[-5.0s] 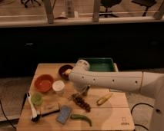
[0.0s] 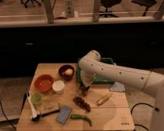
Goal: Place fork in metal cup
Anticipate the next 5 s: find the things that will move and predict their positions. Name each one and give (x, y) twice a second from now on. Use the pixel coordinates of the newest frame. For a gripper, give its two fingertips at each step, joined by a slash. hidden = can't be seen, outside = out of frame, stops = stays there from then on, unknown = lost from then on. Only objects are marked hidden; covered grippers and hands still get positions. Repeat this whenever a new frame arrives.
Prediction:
metal fork: (82, 89) (82, 89) (83, 89) (83, 88) (83, 88) (84, 88) (84, 87) (84, 87) (84, 87) stops
robot gripper: (85, 85)/(87, 87) (85, 85)/(87, 87) (86, 85)/(88, 87) (86, 85)/(88, 87) (86, 85)/(88, 86) (86, 84)/(89, 86) (87, 84)/(89, 86) (87, 84)/(89, 86) stops

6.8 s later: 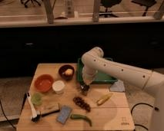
metal fork: (84, 86) (84, 86) (86, 89) (89, 92) (92, 95) stops
robot gripper: (86, 84)/(88, 85) (85, 84)/(87, 85) (83, 81)/(89, 87) (81, 78)/(92, 88) (79, 76)/(93, 90) stops

